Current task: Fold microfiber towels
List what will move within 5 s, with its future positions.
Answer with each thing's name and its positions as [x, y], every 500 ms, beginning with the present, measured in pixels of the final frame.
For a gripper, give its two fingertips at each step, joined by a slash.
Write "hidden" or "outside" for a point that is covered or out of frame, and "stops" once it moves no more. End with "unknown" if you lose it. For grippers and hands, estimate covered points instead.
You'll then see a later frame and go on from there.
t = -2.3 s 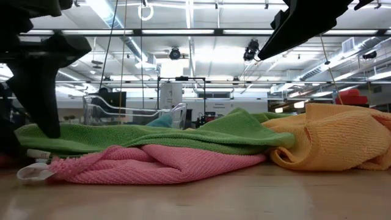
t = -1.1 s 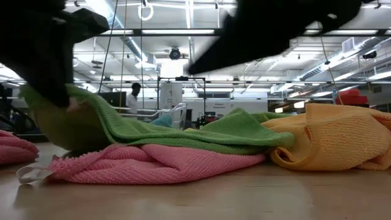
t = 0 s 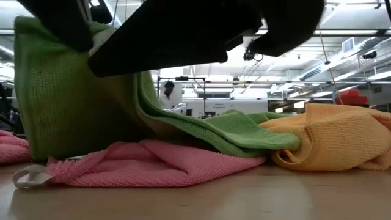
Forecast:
green microfiber towel: [119, 105] [125, 105] [145, 92] [147, 92] [136, 83] [144, 76] [207, 57] [287, 46] [321, 30] [337, 12] [276, 13]
pink microfiber towel: [153, 164] [153, 164] [153, 164] [153, 164] [153, 165] [158, 176] [152, 176] stops
robot's left gripper: [92, 52]/[90, 49] [105, 53]/[94, 44] [48, 107]/outside [69, 141]/[30, 173] [15, 160]/[11, 162] outside outside [49, 1]/outside outside outside outside
robot's right gripper: [96, 67]/[113, 59] [103, 83]/[104, 82] [162, 67]/[162, 67] [165, 71]/[165, 71] [151, 47]/[151, 50] [230, 28]/[218, 36] outside outside outside outside outside

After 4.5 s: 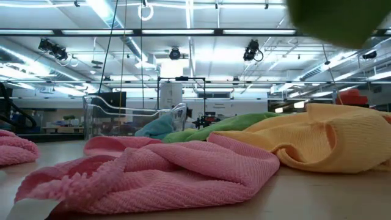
green microfiber towel: [337, 12] [276, 13] [303, 15] [309, 21] [278, 35] [248, 49] [263, 60] [276, 56] [238, 49] [209, 78] [203, 108]
robot's left gripper: outside outside outside outside outside outside outside outside outside outside [165, 53]/[164, 53]
robot's right gripper: outside outside outside outside outside outside outside outside outside [242, 5]/[240, 8] [241, 75]/[239, 74]

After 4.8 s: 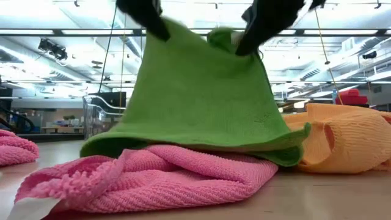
green microfiber towel: [203, 107] [202, 110] [202, 114] [202, 116] [202, 123] [202, 128] [202, 130] [202, 132] stops
robot's left gripper: [167, 41]/[167, 40] [170, 67]/[169, 67] [160, 81]/[159, 81] [159, 91]/[158, 91] [152, 112]/[152, 112] [155, 123]/[155, 123] [156, 132]/[154, 133] [157, 144]/[151, 147] [159, 137]/[143, 139] [152, 142]/[138, 144] [152, 132]/[140, 132]
robot's right gripper: [238, 55]/[237, 56] [235, 83]/[234, 82] [243, 104]/[241, 102] [250, 115]/[247, 113] [256, 119]/[252, 117] [264, 130]/[261, 128] [266, 132]/[262, 130] [267, 133]/[263, 131] [275, 127]/[271, 126] [280, 129]/[271, 126] [284, 120]/[266, 113]

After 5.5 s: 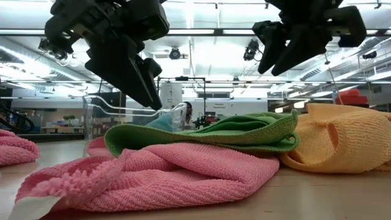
robot's left gripper: [158, 107]/[148, 104] [155, 106]/[144, 102] [144, 110]/[135, 106] [148, 115]/[137, 115] [163, 112]/[156, 116] [175, 114]/[173, 114] [163, 139]/[162, 135] [165, 131]/[164, 127] [173, 138]/[171, 137] [193, 125]/[191, 127] [201, 114]/[200, 117]
robot's right gripper: [273, 74]/[260, 72] [269, 68]/[256, 68] [261, 66]/[253, 69] [242, 98]/[236, 98] [226, 94]/[221, 95] [222, 95]/[219, 96] [226, 88]/[222, 90] [229, 86]/[224, 89] [232, 104]/[227, 104] [218, 96]/[217, 96] [208, 90]/[210, 89]

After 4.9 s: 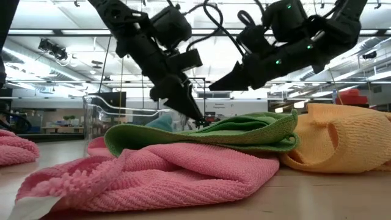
robot's left gripper: [200, 117]/[199, 119] [192, 117]/[193, 119] [208, 104]/[208, 105] [192, 94]/[191, 93] [174, 101]/[168, 100] [133, 108]/[108, 105] [125, 111]/[89, 126] [132, 111]/[95, 129] [145, 123]/[108, 147] [139, 143]/[115, 159] [145, 144]/[136, 150]
robot's right gripper: [209, 88]/[210, 88] [216, 102]/[218, 102] [214, 99]/[217, 99] [216, 91]/[218, 92] [227, 89]/[223, 92] [247, 86]/[239, 92] [247, 81]/[238, 86] [243, 79]/[234, 84] [243, 79]/[234, 84] [242, 75]/[233, 82] [280, 100]/[253, 94]

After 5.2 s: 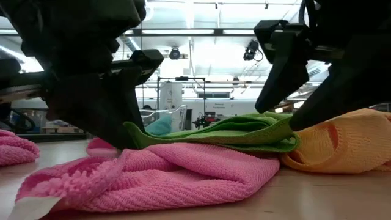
green microfiber towel: [210, 134] [210, 134] [209, 134] [208, 129] [205, 111] [206, 114] [210, 121] [211, 126] [212, 129] [218, 130] [219, 130]
robot's left gripper: [144, 144]/[134, 150] [143, 145]/[133, 151] [144, 144]/[132, 152] [134, 140]/[122, 147] [132, 90]/[121, 94] [139, 107]/[136, 108] [155, 115]/[154, 117] [162, 130]/[161, 131] [162, 140]/[160, 142] [162, 131]/[155, 140] [156, 115]/[146, 122]
robot's right gripper: [291, 127]/[258, 110] [298, 156]/[268, 135] [280, 146]/[272, 140] [281, 132]/[274, 128] [272, 86]/[267, 86] [260, 98]/[257, 98] [259, 112]/[258, 112] [258, 119]/[257, 118] [261, 129]/[260, 127] [277, 136]/[273, 133] [277, 130]/[273, 126]

